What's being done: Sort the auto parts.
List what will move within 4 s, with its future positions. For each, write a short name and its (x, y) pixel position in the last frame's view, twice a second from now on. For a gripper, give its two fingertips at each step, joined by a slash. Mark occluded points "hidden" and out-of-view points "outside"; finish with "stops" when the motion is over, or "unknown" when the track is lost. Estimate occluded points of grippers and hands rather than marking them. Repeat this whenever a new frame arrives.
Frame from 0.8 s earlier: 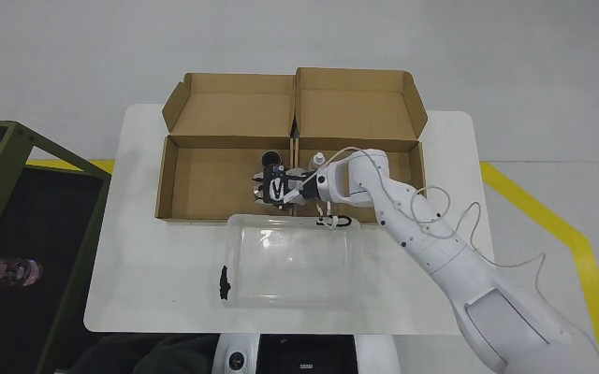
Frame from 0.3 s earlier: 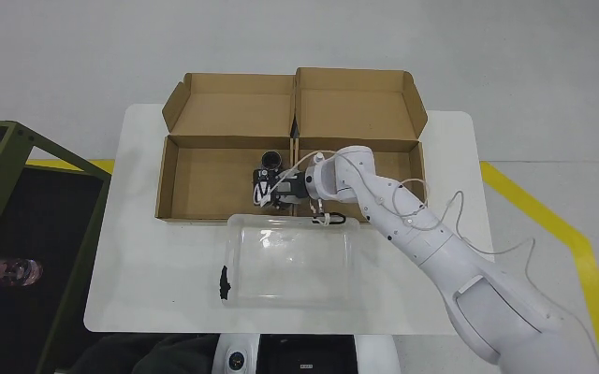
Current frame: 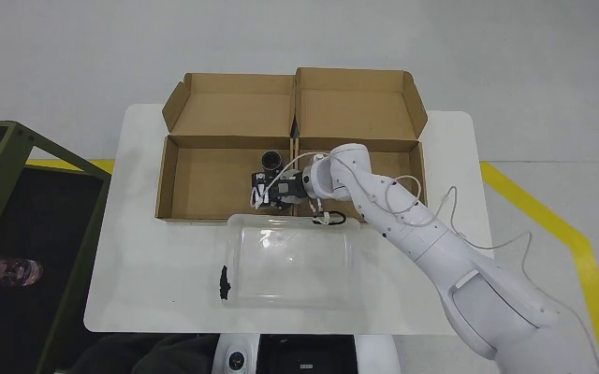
robot's right gripper: (263, 203)/(261, 187) (264, 204)/(262, 183) (247, 190)/(248, 165) (249, 184)/(253, 156) (286, 194)/(296, 159) (322, 213)/(346, 164) (366, 219)/(414, 172) (401, 215)/(461, 177) (403, 214)/(463, 177)

